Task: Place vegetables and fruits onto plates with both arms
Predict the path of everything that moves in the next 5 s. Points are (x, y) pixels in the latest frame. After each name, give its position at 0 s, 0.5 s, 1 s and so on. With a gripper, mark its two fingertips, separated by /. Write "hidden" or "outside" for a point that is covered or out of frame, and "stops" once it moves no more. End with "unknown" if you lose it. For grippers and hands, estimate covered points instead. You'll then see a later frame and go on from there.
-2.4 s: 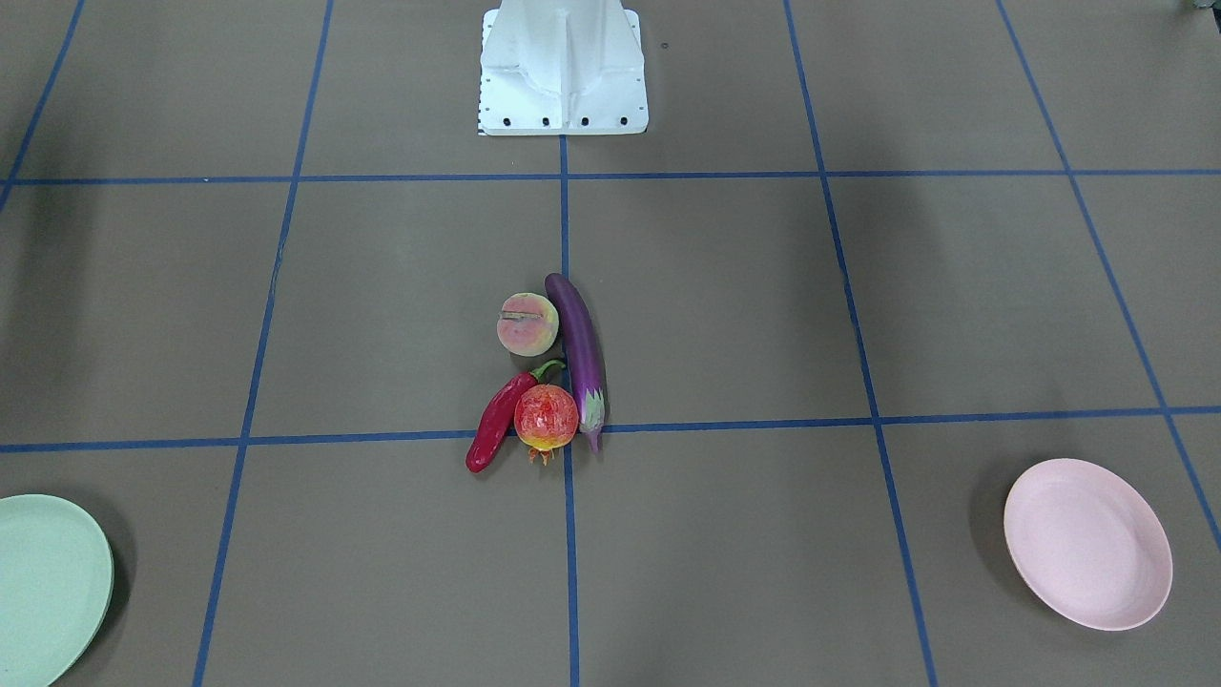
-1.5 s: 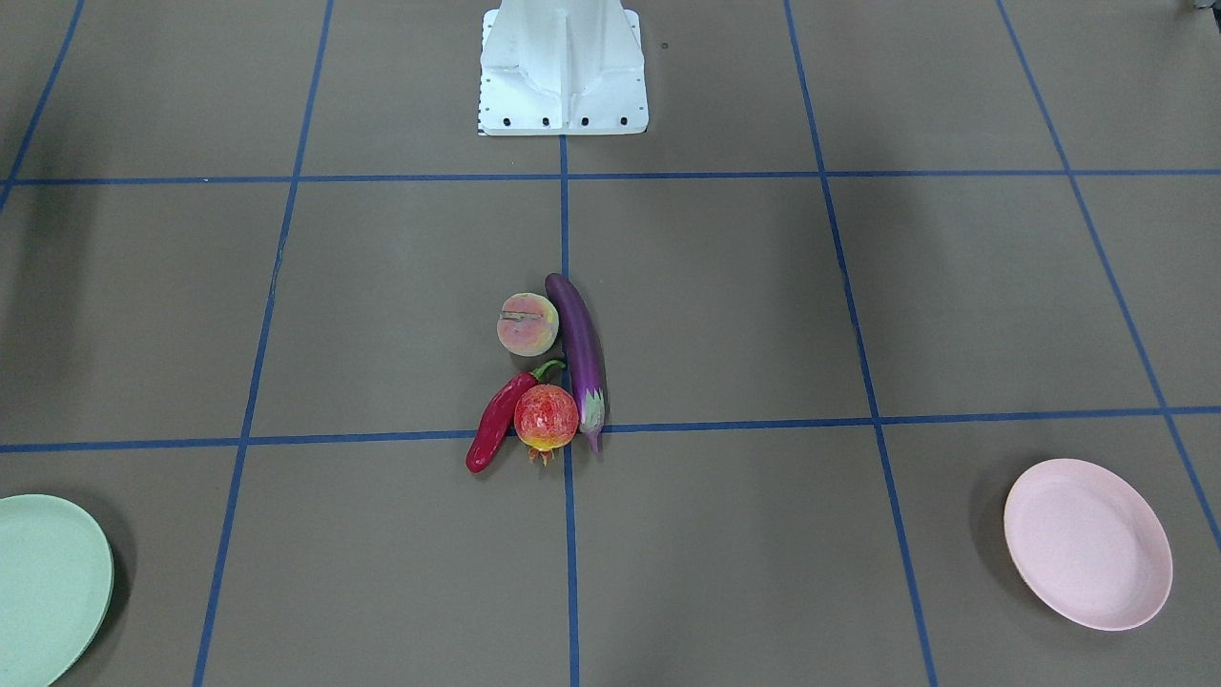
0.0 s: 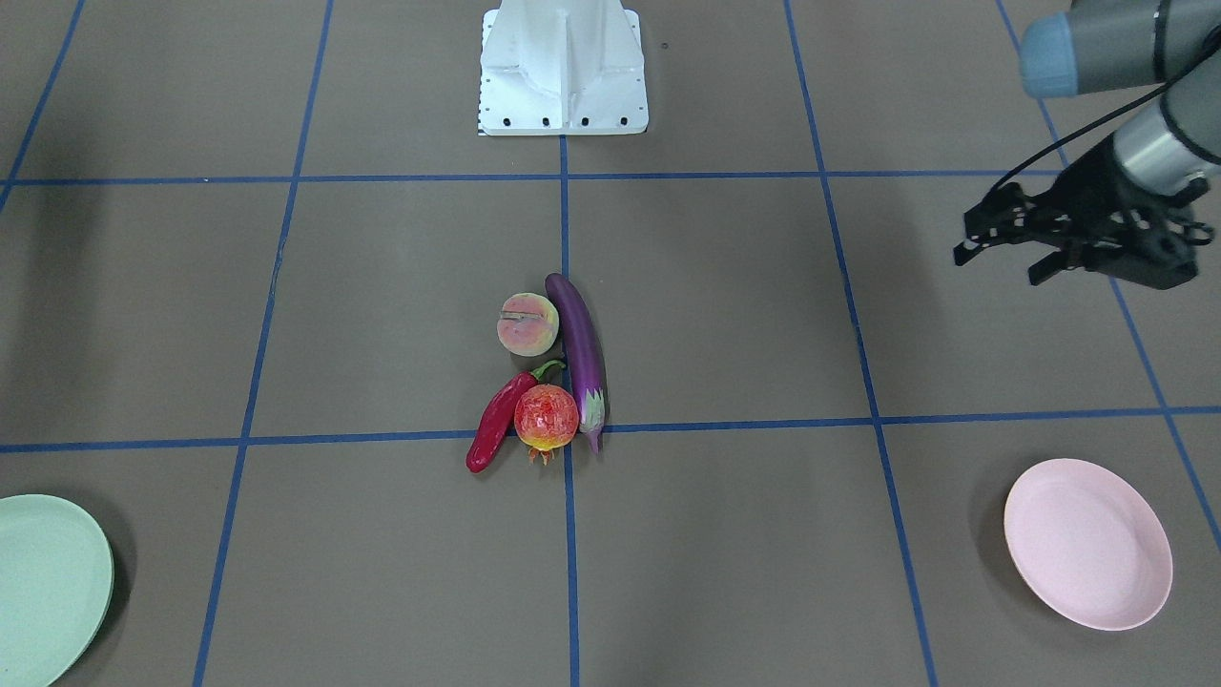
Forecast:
purple eggplant: (580, 357) (580, 357) (580, 357) (580, 357) (580, 357) (580, 357) (580, 357) (580, 357) (580, 357) (705, 410) (840, 467)
robot's left gripper: (1016, 282)/(947, 263) (849, 325)/(779, 307) (730, 349)/(661, 335) (668, 376)/(601, 366) (643, 370)/(577, 363) (628, 363)/(563, 357) (619, 363)/(557, 358) (609, 360)/(560, 356) (594, 360)/(568, 357) (620, 383)/(592, 383) (779, 449)/(751, 450)

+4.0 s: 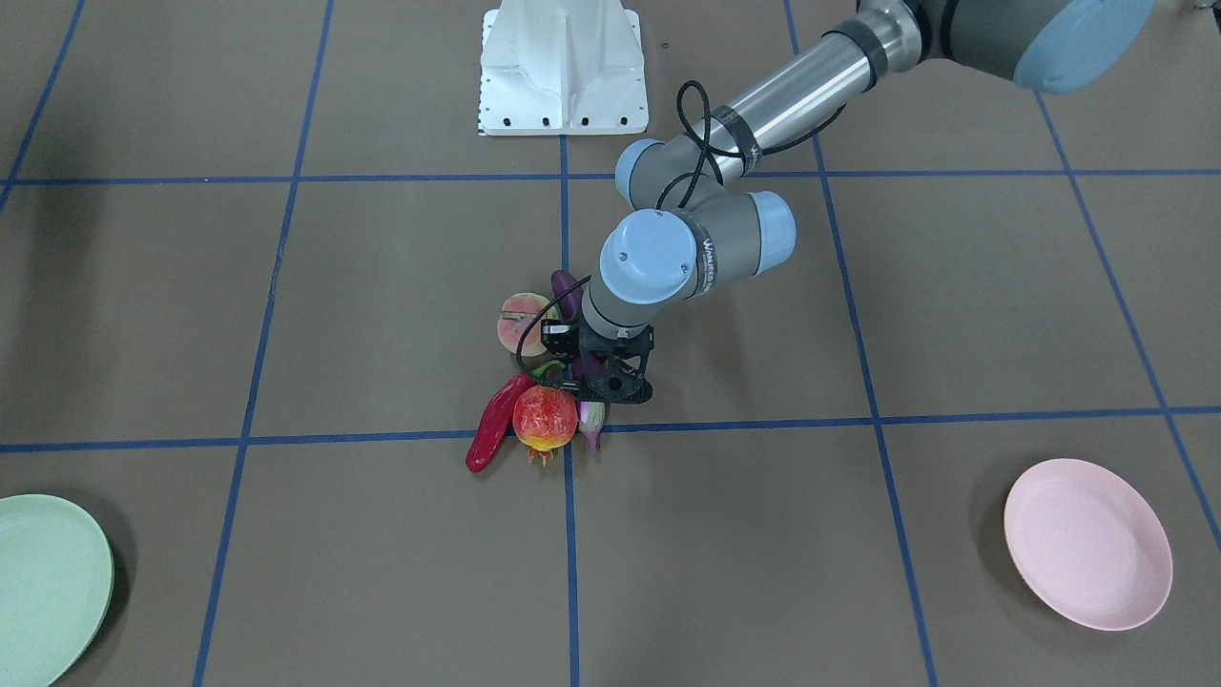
purple eggplant: (580, 357) (715, 414) (850, 471) (958, 510) (1029, 525) (1099, 540) (1133, 548) stops
robot's left gripper: (594, 360)/(568, 358) (625, 386)/(597, 386) (796, 454)/(767, 455) (1016, 517)/(985, 517) (1127, 531)/(1095, 532) (1148, 539)/(1116, 542) (1161, 541)/(1088, 550) (1106, 534)/(1031, 548) (1027, 506)/(958, 522) (975, 486)/(910, 503) (962, 482)/(897, 499)
robot's right gripper: outside outside outside outside outside outside (56, 270)/outside (224, 295)/(158, 307) (481, 296)/(419, 294) (544, 325)/(487, 312) (542, 332)/(487, 316)

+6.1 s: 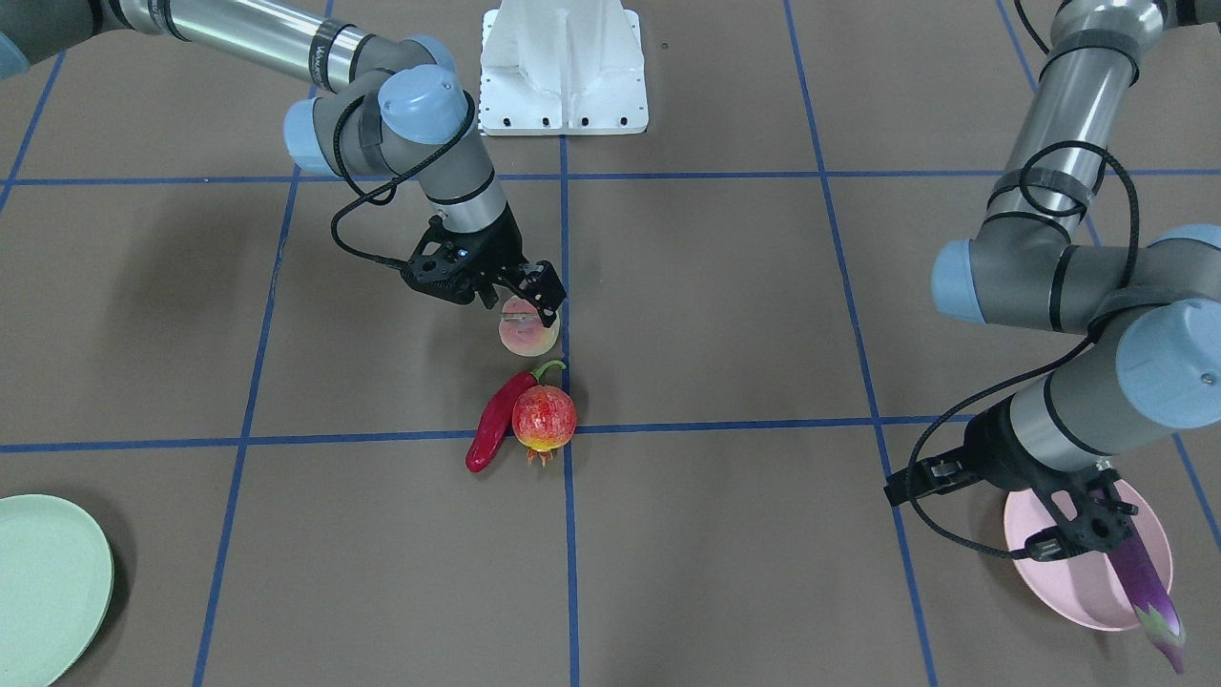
pink-green peach: (527, 322) (527, 324) (496, 339) (439, 367) (261, 450) (32, 556) hidden hidden hidden hidden hidden
robot's left gripper: (955, 480)/(890, 496) (954, 479)/(888, 496) (952, 478)/(887, 495) (929, 471)/(864, 489) (833, 454)/(767, 474) (740, 433)/(673, 450) (641, 419)/(572, 430) (563, 417)/(487, 414) (538, 444)/(477, 421) (518, 454)/(461, 430) (510, 451)/(457, 428)
robot's right gripper: (551, 321)/(499, 304) (556, 326)/(505, 311) (553, 334)/(509, 320) (499, 359)/(456, 343) (338, 446)/(292, 424) (86, 551)/(31, 522) outside outside stops

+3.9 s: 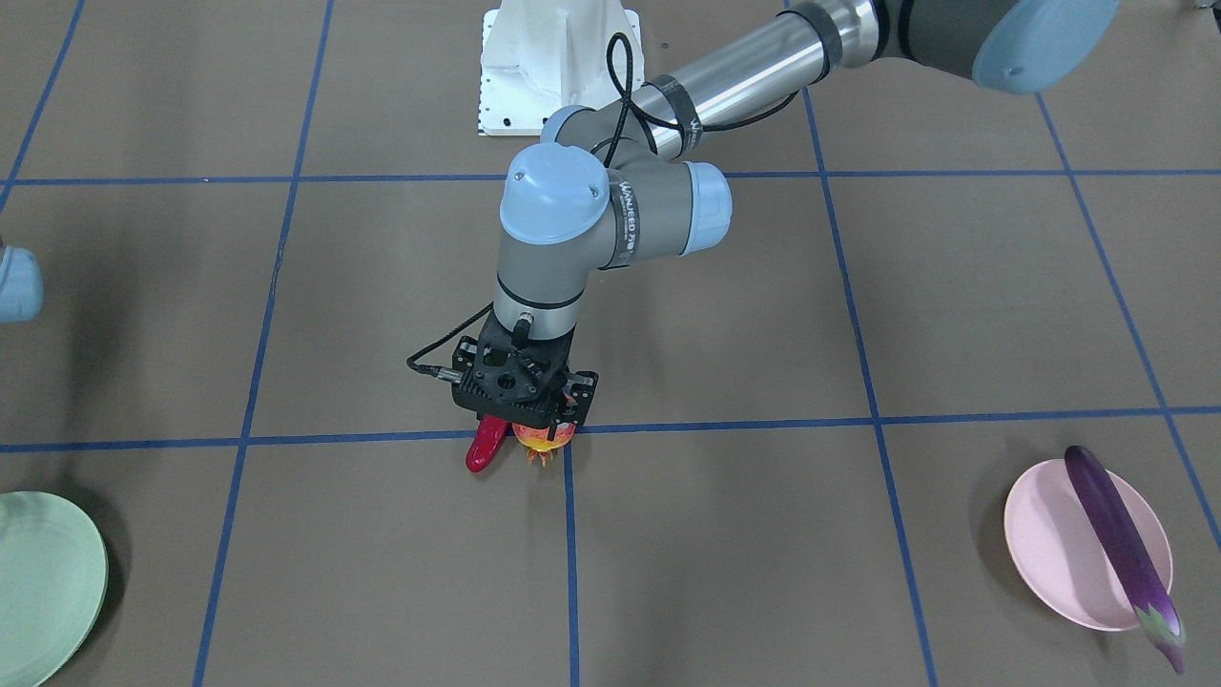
red chili pepper: (500, 416) (500, 416) (500, 416) (499, 416) (487, 417) (476, 419) (487, 424) (659, 459) (830, 495) (981, 521) (1046, 514)
robot's left gripper: (546, 436)/(481, 416) (520, 454)/(462, 430) (510, 451)/(456, 428) (511, 452)/(461, 430) (507, 445)/(463, 425) (490, 439)/(470, 430) (467, 448)/(443, 438) (565, 487)/(538, 479) (778, 544)/(750, 540) (1013, 543)/(986, 548) (1099, 532)/(1074, 540)
robot's right gripper: outside outside outside outside outside (32, 520)/outside (89, 511)/(32, 479) (260, 461)/(206, 434) (403, 405)/(347, 386) (443, 386)/(387, 369) (454, 383)/(398, 368)

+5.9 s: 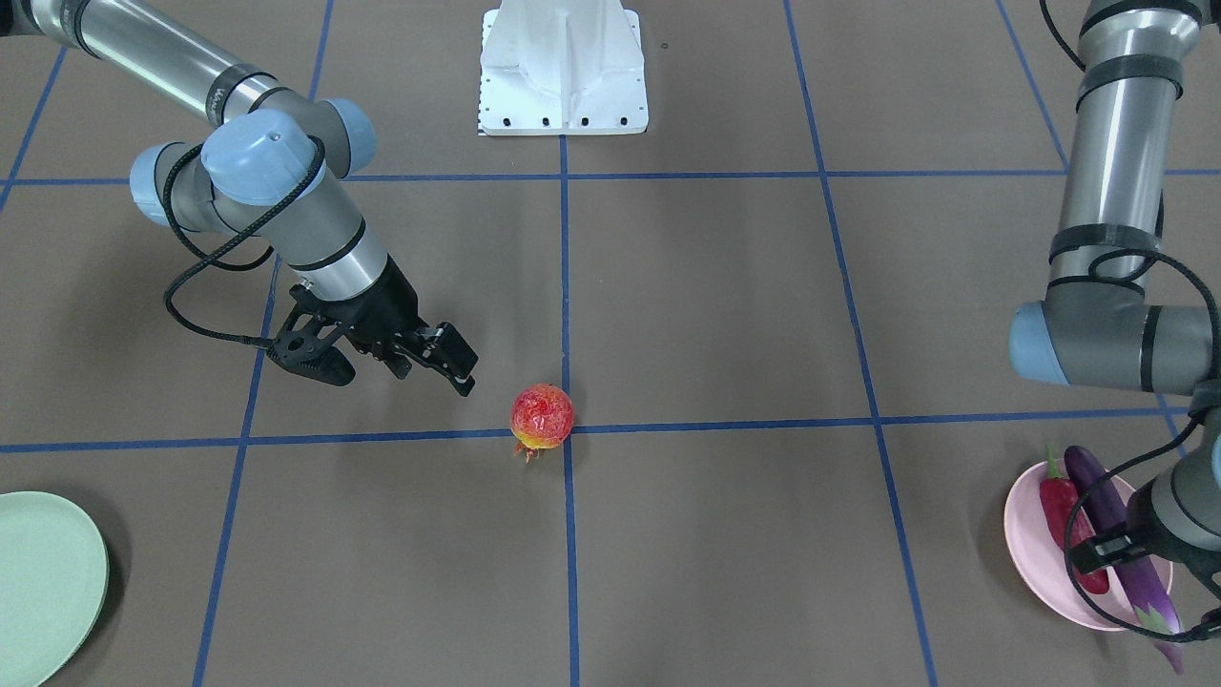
red pomegranate: (544, 418) (544, 418) (544, 418) (544, 418) (543, 418) (543, 419) (542, 420) (537, 424) (532, 430) (526, 436) (379, 474)
robot's left gripper: (1155, 538)/(1090, 560) (1151, 539)/(1072, 565) (1132, 538)/(1052, 562) (1122, 535)/(1043, 560) (1119, 534)/(1040, 559) (1116, 534)/(1038, 560) (1108, 533)/(1031, 560) (1101, 529)/(1025, 557) (1096, 526)/(1021, 553) (1083, 524)/(1008, 552) (1044, 516)/(971, 543)
robot's right gripper: (470, 387)/(413, 372) (487, 392)/(430, 376) (538, 404)/(481, 385) (563, 409)/(507, 389) (564, 411)/(508, 391) (568, 413)/(512, 392) (570, 416)/(515, 394) (570, 419)/(515, 397) (569, 422)/(519, 401) (559, 431)/(513, 411) (425, 498)/(377, 474)

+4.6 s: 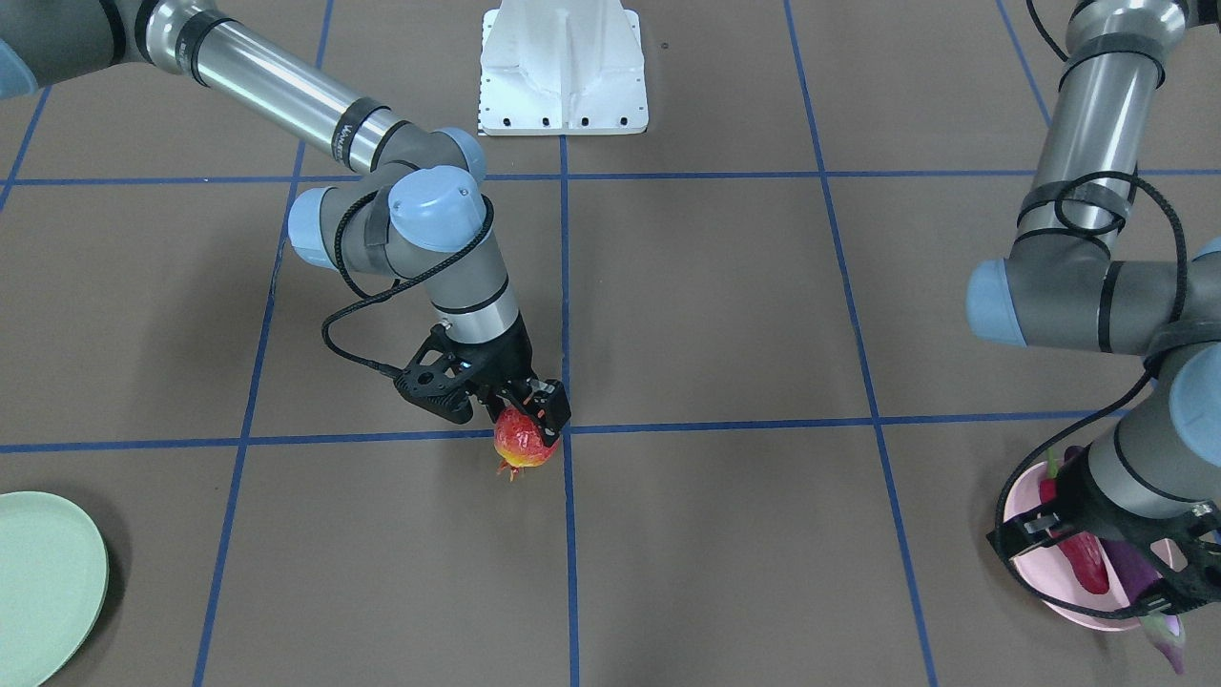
red pomegranate: (525, 437) (349, 482) (173, 527) (8, 568) (15, 554) stops
robot's left gripper: (1078, 523)/(1003, 551) (1036, 513)/(963, 541) (1014, 508)/(943, 536) (1012, 507)/(941, 536) (1013, 507)/(942, 536) (1018, 492)/(945, 518) (1064, 444)/(989, 459) (1169, 383)/(1090, 388) outside/(1144, 312) outside/(1169, 283) outside/(1216, 271)
robot's right gripper: (552, 437)/(506, 417) (380, 513)/(332, 489) (140, 570)/(94, 538) (30, 580)/outside (35, 578)/outside outside outside outside outside outside outside

